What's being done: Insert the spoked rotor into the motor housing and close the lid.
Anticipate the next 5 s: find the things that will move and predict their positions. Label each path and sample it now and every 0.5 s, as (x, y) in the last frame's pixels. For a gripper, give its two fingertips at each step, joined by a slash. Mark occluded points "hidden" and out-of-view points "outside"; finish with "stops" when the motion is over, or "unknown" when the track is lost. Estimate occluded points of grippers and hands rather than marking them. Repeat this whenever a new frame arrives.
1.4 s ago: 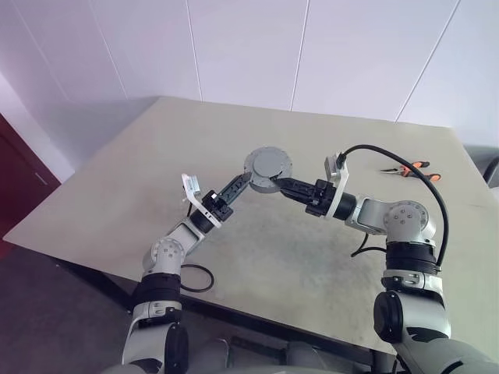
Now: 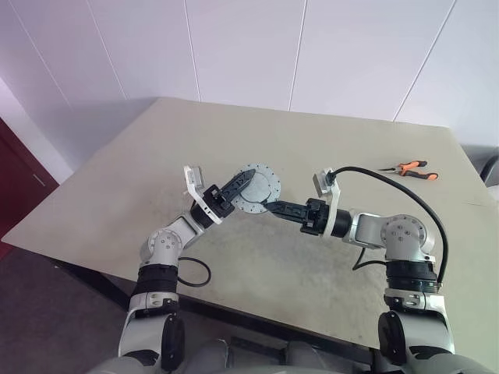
round grey motor housing with lid: (256, 189) (232, 185) (203, 181) (185, 183) (186, 189) (186, 194) stops
left gripper: (255, 169)/(252, 178) (229, 166)/(227, 176) (195, 165)/(196, 175) (171, 170)/(175, 177) (154, 180)/(163, 179) (137, 190)/(152, 180) (135, 188)/(154, 177) (164, 189)/(177, 186) (187, 187)/(197, 189) (204, 185)/(217, 194) (204, 183)/(224, 200)
right gripper: (264, 204)/(270, 209) (265, 196)/(270, 202) (267, 189)/(272, 195) (269, 184)/(272, 190) (268, 185)/(271, 191) (267, 186)/(271, 192) (266, 188)/(270, 193) (265, 188)/(269, 193) (270, 184)/(270, 190) (283, 176)/(266, 189) (294, 173)/(275, 189)

